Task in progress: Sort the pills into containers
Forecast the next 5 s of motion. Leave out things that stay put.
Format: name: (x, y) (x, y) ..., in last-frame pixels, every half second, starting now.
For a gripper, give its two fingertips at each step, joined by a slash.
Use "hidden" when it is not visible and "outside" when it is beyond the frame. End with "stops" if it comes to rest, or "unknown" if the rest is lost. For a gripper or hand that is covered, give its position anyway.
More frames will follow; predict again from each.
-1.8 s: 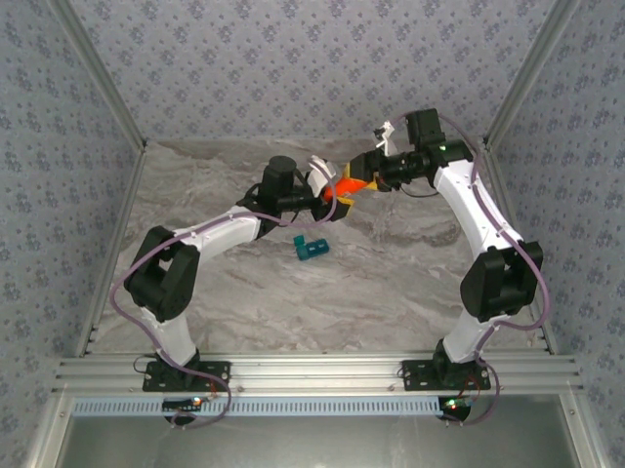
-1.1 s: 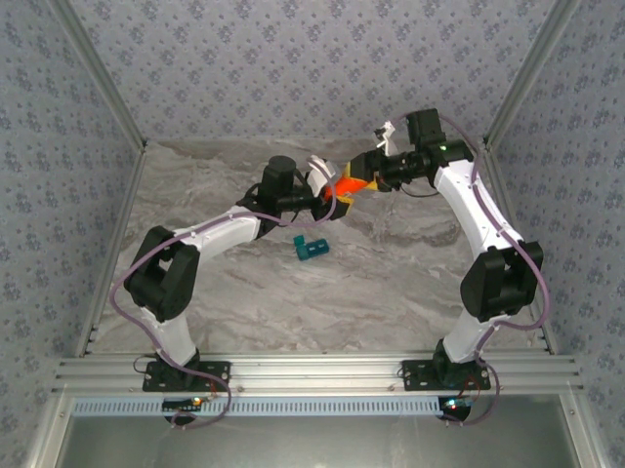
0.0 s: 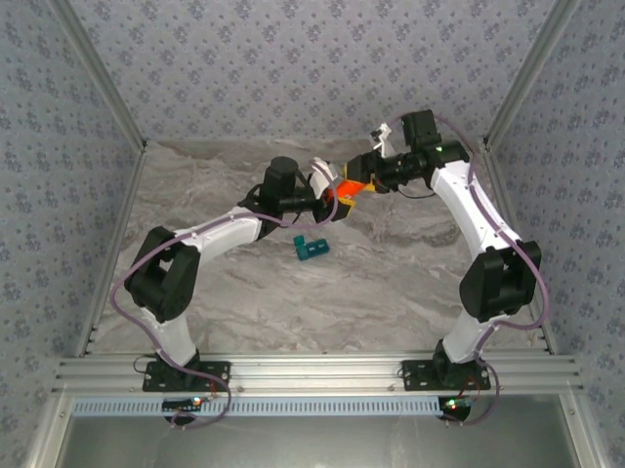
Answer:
orange pill bottle: (347, 189) (346, 189) (340, 180) stops
orange bottle cap: (359, 179) (358, 179) (350, 169) stops
robot's left gripper: (347, 189)/(354, 202) (347, 188)/(354, 201) (339, 182)/(348, 194) (338, 184)/(346, 196) (339, 184)/(347, 196) (339, 182)/(348, 193) (340, 183)/(348, 194) (338, 177)/(347, 187) (339, 185)/(348, 197) stops
robot's right gripper: (343, 178)/(353, 184) (344, 176)/(354, 182) (361, 158)/(375, 170) (376, 152)/(390, 167) (347, 157)/(362, 171) (341, 159)/(354, 171) (341, 163)/(350, 169) (358, 148)/(368, 157) (352, 149)/(366, 164) (346, 162)/(355, 171) (349, 160)/(357, 166)

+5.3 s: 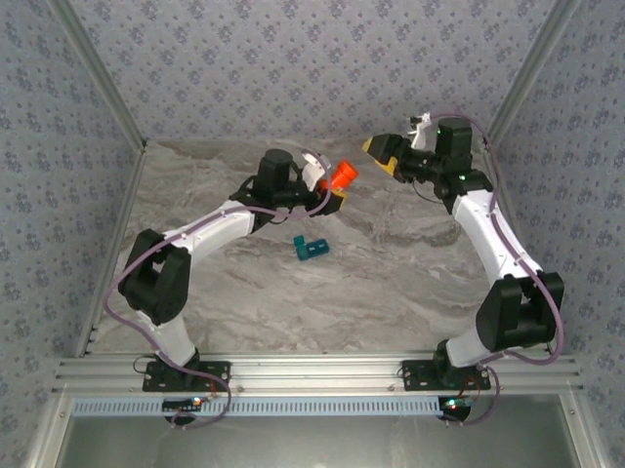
orange bottle cap: (348, 169) (355, 178) (356, 178) (348, 165) (352, 174) (353, 177) (353, 177) (352, 174) (353, 176) (352, 175) (349, 170)
robot's right gripper: (364, 147)/(375, 160) (346, 162)/(361, 178) (348, 170)/(357, 178) (355, 154)/(366, 163) (367, 150)/(379, 167) (344, 168)/(355, 180) (348, 171)/(354, 175) (362, 150)/(372, 160) (350, 162)/(363, 178) (348, 168)/(355, 176) (348, 162)/(360, 168)

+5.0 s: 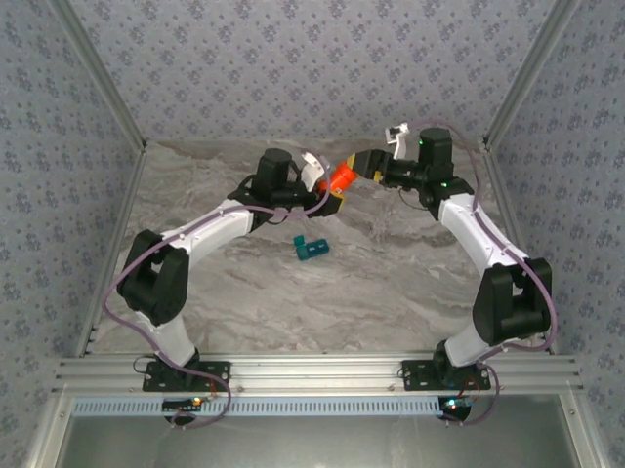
orange pill bottle: (339, 179) (338, 181) (341, 184) (341, 186) (337, 180) (344, 187) (347, 189) (346, 190) (340, 184) (340, 182) (344, 187)
orange bottle cap: (349, 170) (347, 173) (350, 175) (350, 177) (347, 170) (354, 177) (356, 181) (356, 181) (351, 176) (349, 172) (353, 179)
robot's right gripper: (348, 162)/(360, 168) (362, 155)/(374, 171) (343, 162)/(355, 176) (343, 167)/(351, 176) (345, 159)/(356, 167) (356, 157)/(369, 173) (344, 169)/(357, 183) (346, 170)/(354, 179) (344, 163)/(353, 169) (363, 154)/(375, 170) (350, 163)/(365, 180)

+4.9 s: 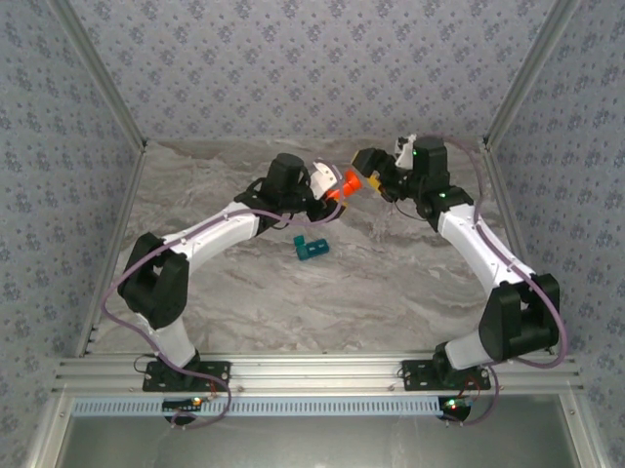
orange pill bottle: (344, 187) (345, 188) (345, 187) (344, 184) (342, 181) (332, 176) (320, 178) (311, 183) (306, 187) (302, 189) (299, 205)
orange bottle cap: (353, 178) (355, 180) (357, 178) (359, 174) (360, 171) hidden (399, 212) (399, 238) (401, 245) stops
robot's left gripper: (335, 190)/(345, 204) (337, 189)/(346, 203) (338, 189)/(347, 202) (344, 190)/(350, 202) (340, 185)/(347, 196) (335, 182)/(342, 192) (317, 183)/(328, 193) (307, 188)/(319, 198) (301, 191)/(314, 202) (298, 190)/(311, 201) (287, 210)/(300, 221)
robot's right gripper: (353, 161)/(368, 179) (345, 168)/(358, 182) (348, 167)/(355, 175) (351, 166)/(357, 168) (368, 154)/(372, 158) (377, 166)/(385, 171) (394, 210)/(407, 215) (393, 236)/(409, 242) (388, 228)/(416, 239) (414, 204)/(449, 214) (406, 206)/(440, 217)

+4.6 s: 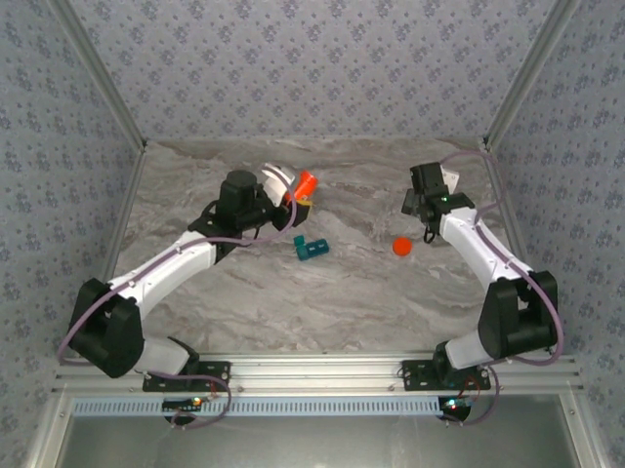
orange pill bottle: (302, 189) (298, 209) (295, 228) (292, 245) (291, 250) (291, 254) stops
robot's left gripper: (297, 192)/(309, 203) (285, 215)/(298, 226) (282, 237)/(295, 246) (284, 254)/(297, 262) (284, 260)/(297, 267) (283, 264)/(296, 271) (283, 267)/(296, 273) (283, 272)/(296, 278) (285, 267)/(298, 274) stops
robot's right gripper: (418, 203)/(453, 214) (397, 204)/(431, 214) (345, 215)/(375, 221) (326, 218)/(353, 221) (324, 225)/(351, 226) (318, 234)/(346, 234) (318, 237)/(345, 237) (319, 239)/(346, 239) (320, 244)/(347, 243) stops

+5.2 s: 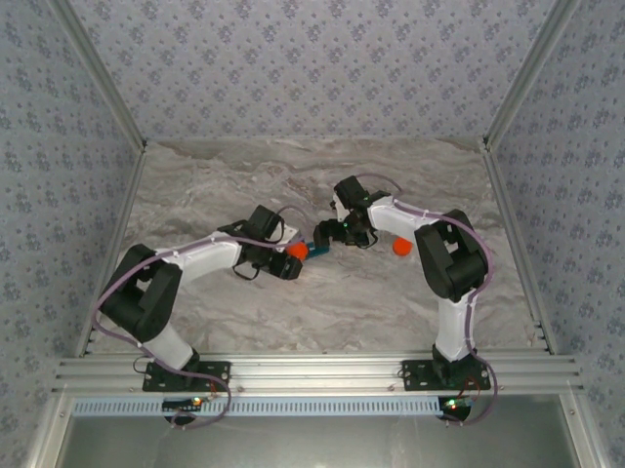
orange pill bottle: (292, 256) (291, 257) (290, 258) (290, 257) (289, 257) (290, 257) (290, 257) (289, 254) (292, 243) (299, 220) (306, 190)
robot's left gripper: (284, 266)/(297, 272) (284, 265)/(297, 271) (283, 265)/(297, 270) (282, 265)/(296, 270) (281, 265)/(295, 271) (281, 265)/(295, 270) (281, 267)/(295, 272) (282, 261)/(295, 268) (285, 255)/(298, 262) (294, 226)/(307, 234) (303, 189)/(317, 198)
robot's right gripper: (319, 244)/(346, 244) (319, 244)/(346, 244) (320, 244)/(346, 244) (320, 244)/(346, 244) (320, 244)/(346, 244) (320, 244)/(346, 244) (320, 244)/(346, 244) (320, 244)/(346, 244) (321, 244)/(347, 245) (340, 209)/(368, 215) (385, 201)/(415, 212)

